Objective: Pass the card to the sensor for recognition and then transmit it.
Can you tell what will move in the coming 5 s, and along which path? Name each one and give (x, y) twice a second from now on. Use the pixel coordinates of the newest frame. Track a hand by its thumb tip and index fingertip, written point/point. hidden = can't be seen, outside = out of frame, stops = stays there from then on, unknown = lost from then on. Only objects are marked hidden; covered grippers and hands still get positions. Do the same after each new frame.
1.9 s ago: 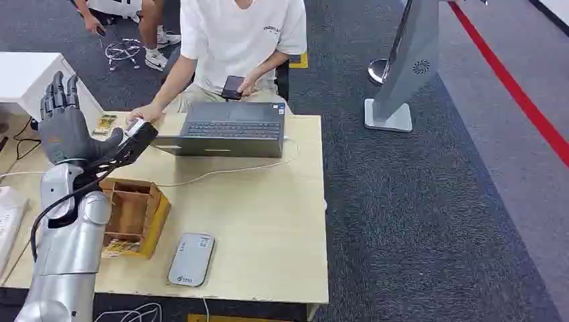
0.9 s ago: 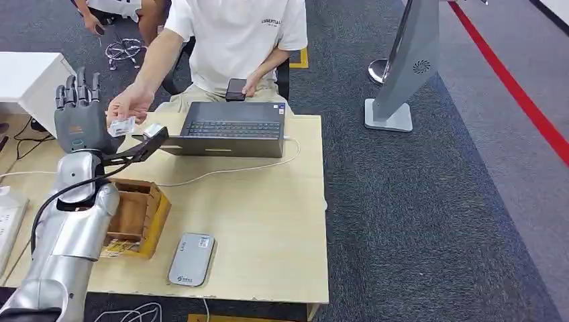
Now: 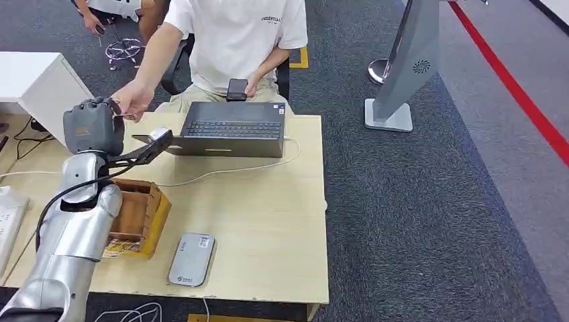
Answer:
white card: (119, 117) (115, 114) (152, 141) (180, 206) (195, 246) (189, 250) (182, 253) (168, 225) (141, 149) (119, 89) hidden
robot hand: (118, 117)/(115, 106) (120, 116)/(116, 105) (156, 142)/(152, 133) (184, 207)/(181, 197) (198, 247)/(196, 237) (191, 251)/(188, 241) (183, 255)/(181, 245) (169, 227)/(166, 218) (143, 152)/(140, 143) (127, 95)/(123, 81) (146, 110)/(145, 70)
human hand on the left: (122, 111)/(113, 112) (122, 109)/(116, 111) (148, 128)/(137, 128) (148, 131)/(137, 131) (149, 133)/(137, 133) (149, 133)/(138, 133) (149, 133)/(138, 133) (144, 124)/(134, 124) (132, 104)/(123, 104) (124, 91)/(116, 91) (137, 109)/(128, 110)

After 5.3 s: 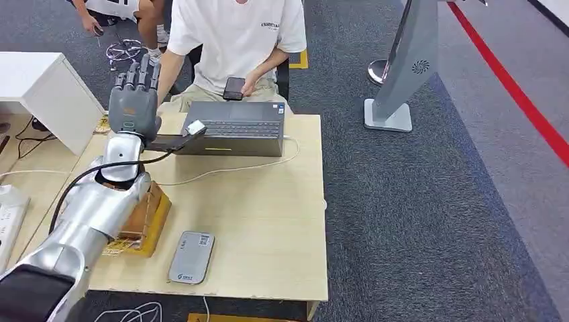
white card: hidden (140, 135) (137, 133) (153, 128) (156, 127) (162, 129) (165, 129) stops
robot hand: (158, 118)/(158, 63) (204, 163)/(197, 112) (196, 264)/(198, 215) (163, 307)/(170, 256) (153, 299)/(150, 252) (144, 295)/(142, 247) (126, 290)/(123, 242) (106, 284)/(102, 237) (85, 278)/(81, 232) (91, 273)/(86, 228) (102, 267)/(97, 224)
human hand on the left: (145, 119)/(135, 122) (136, 130)/(126, 132) (133, 126)/(124, 127) (141, 124)/(134, 127) (144, 124)/(137, 127) (155, 128)/(147, 131) stops

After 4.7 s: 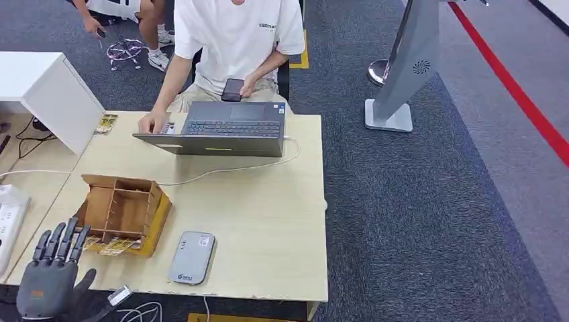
yellow patterned card: (117, 247) (117, 247) (117, 247) (117, 247) (117, 247) (117, 245) (117, 243) (132, 237) (129, 188) (119, 142) (117, 117)
robot hand: (93, 270)/(88, 227) (108, 265)/(103, 222) (118, 262)/(113, 218) (117, 261)/(113, 217) (115, 259)/(111, 222) (109, 252)/(108, 243) (108, 250)/(105, 242) (123, 247)/(121, 240) (119, 203)/(114, 196) (109, 157)/(103, 148) (108, 126)/(106, 116)
human hand on the left: (157, 130)/(147, 132) (157, 130)/(146, 132) (156, 130)/(146, 132) (156, 130)/(146, 132) (156, 130)/(146, 132) (156, 130)/(146, 132) (156, 130)/(146, 132) (156, 130)/(146, 132) (158, 129)/(147, 131) (148, 121)/(138, 123) (128, 108)/(120, 110)

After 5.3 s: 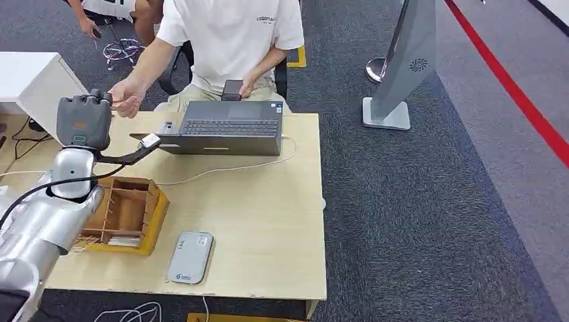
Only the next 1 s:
yellow patterned card: (116, 102) (122, 122) (125, 133)
robot hand: (107, 108)/(108, 97) (111, 130)/(101, 95) (113, 144)/(98, 93)
human hand on the left: (116, 101)/(109, 102) (125, 118)/(113, 119) (130, 128)/(116, 129)

